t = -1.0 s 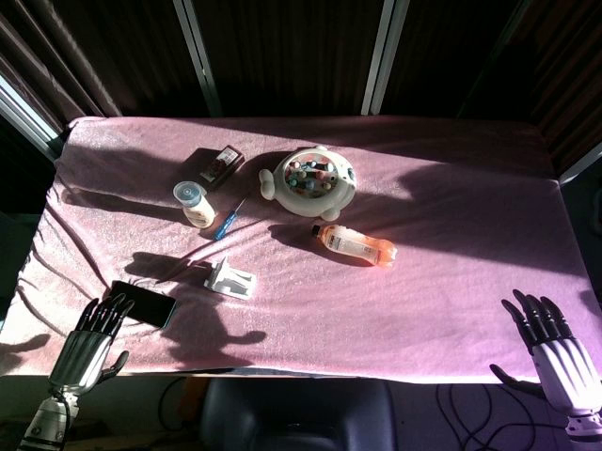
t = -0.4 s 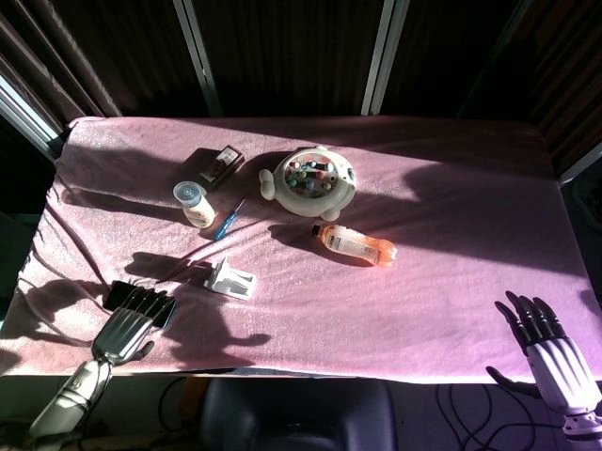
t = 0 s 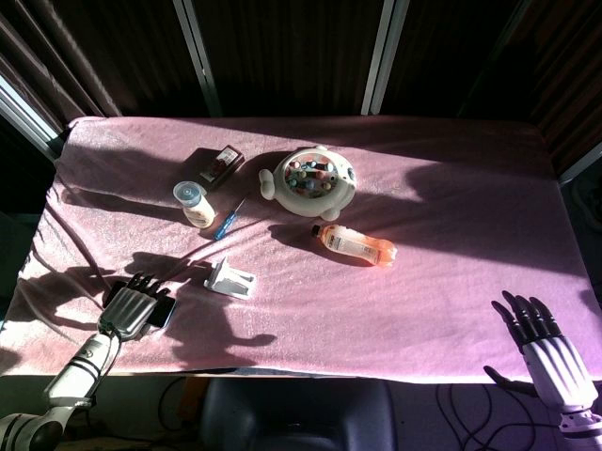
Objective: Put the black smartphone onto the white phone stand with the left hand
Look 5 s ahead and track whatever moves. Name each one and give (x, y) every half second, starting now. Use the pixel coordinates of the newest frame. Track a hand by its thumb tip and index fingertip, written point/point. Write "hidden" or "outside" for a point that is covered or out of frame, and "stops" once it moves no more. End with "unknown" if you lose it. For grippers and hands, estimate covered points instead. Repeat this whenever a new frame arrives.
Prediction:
black smartphone with teal back: (139, 303) (139, 303) (141, 303) (145, 306) (152, 307) (157, 298) (154, 284) (160, 266) (188, 256) (204, 260) (209, 265)
left robot hand: (149, 326)/(169, 290) (144, 327)/(163, 290) (143, 326)/(162, 289) (147, 327)/(165, 291) (153, 327)/(168, 291) (155, 319)/(165, 282) (150, 305)/(149, 263) (156, 287)/(156, 245) (183, 277)/(187, 235) (199, 280)/(206, 240) (204, 283)/(213, 243)

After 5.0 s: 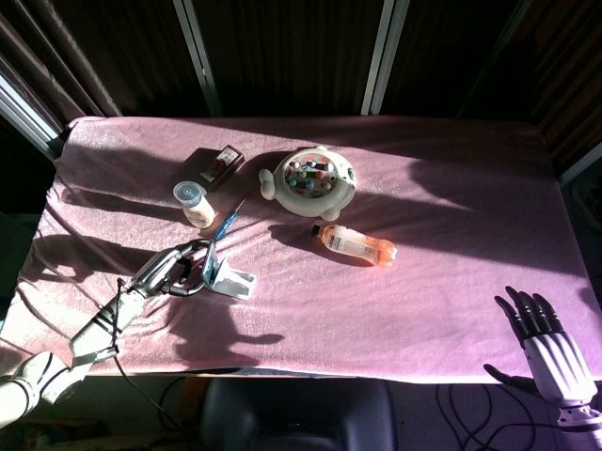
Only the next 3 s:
left robot hand: (204, 283)/(213, 243) (204, 281)/(212, 242) (205, 283)/(213, 245) (206, 285)/(215, 248) (210, 288)/(220, 254) (193, 290)/(200, 236) (128, 321)/(133, 272)

